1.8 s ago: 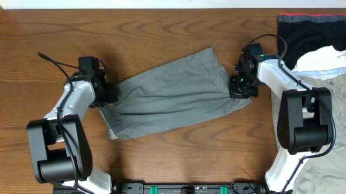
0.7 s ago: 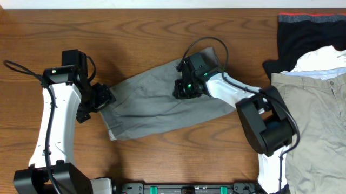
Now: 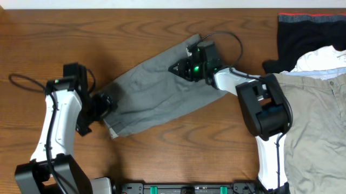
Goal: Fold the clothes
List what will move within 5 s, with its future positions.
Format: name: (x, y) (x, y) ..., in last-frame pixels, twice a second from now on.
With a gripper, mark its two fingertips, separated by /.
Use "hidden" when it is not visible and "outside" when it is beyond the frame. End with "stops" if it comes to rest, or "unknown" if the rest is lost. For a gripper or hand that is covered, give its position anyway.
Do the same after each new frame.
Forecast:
grey shorts: (165, 88) (166, 88) (167, 87) (168, 83) (164, 81) (152, 81) (144, 84) (132, 83) (129, 77) (138, 80) (139, 81)
robot's left gripper: (92, 129)/(114, 112) (108, 140)/(124, 122) (121, 124)/(129, 111) (128, 115)/(128, 114) (112, 104)/(112, 104) (101, 94)/(102, 94) (93, 89)/(93, 88) (81, 77)/(81, 77) (90, 62)/(91, 62) (126, 67)/(127, 67) (137, 78)/(161, 78)
robot's right gripper: (170, 69)/(175, 72) (179, 56)/(188, 55) (185, 61)/(195, 58) (190, 59)/(201, 56) (212, 68)/(222, 67) (215, 91)/(217, 91) (195, 122)/(197, 121) (217, 93)/(224, 92) (224, 88)/(232, 87) (222, 88)/(230, 88) (221, 88)/(228, 88)

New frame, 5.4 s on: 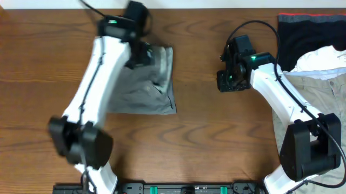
grey shorts: (139, 81) (139, 81) (143, 87) (146, 91) (148, 93) (151, 93) (130, 87) (100, 80) (95, 81) (96, 85) (96, 86)
robot's left gripper: (117, 65)/(142, 60) (133, 83)/(133, 83) (143, 102)/(145, 101) (123, 92)/(137, 88) (106, 94)/(125, 86) (121, 92)/(129, 89) (115, 88)/(115, 88) (73, 93)/(73, 93) (75, 103)/(76, 96) (66, 119)/(75, 105) (68, 74)/(69, 74)
robot's right gripper: (217, 86)/(225, 86) (198, 80)/(205, 78) (174, 74)/(179, 72) (169, 109)/(171, 109) (170, 108)/(175, 108) (168, 95)/(175, 91) (173, 86)/(180, 80) (174, 87)/(182, 81) (173, 87)/(183, 80) (173, 86)/(185, 78) (172, 85)/(186, 76)

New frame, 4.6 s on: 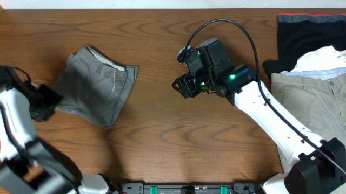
grey shorts: (96, 86) (96, 86) (93, 85) (85, 85) (81, 90) stops
robot's left gripper: (55, 107)/(62, 98) (82, 73)/(83, 73) (88, 79)/(89, 79) (73, 79)/(74, 79) (74, 91)/(83, 85) (55, 75)/(83, 70) (69, 109)/(104, 109) (69, 109)/(104, 108) (67, 106)/(104, 107) (91, 97)/(123, 103) (100, 107)/(129, 113)
robot's right gripper: (173, 86)/(185, 77) (173, 85)/(187, 76) (174, 86)/(188, 79) (174, 86)/(188, 80) (173, 84)/(187, 78) (194, 61)/(215, 50) (210, 59)/(238, 46) (210, 65)/(237, 52) (212, 80)/(238, 70) (212, 84)/(239, 74) (212, 84)/(239, 75)

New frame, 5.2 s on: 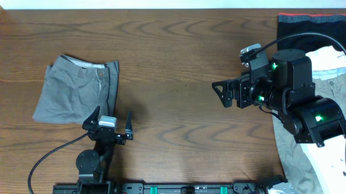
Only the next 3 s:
robot's right gripper: (212, 85)/(239, 75) (212, 85)/(239, 75) (213, 87)/(239, 77) (229, 64)/(262, 54) (259, 103)/(293, 100) (249, 110)/(279, 107) (246, 110)/(275, 107)

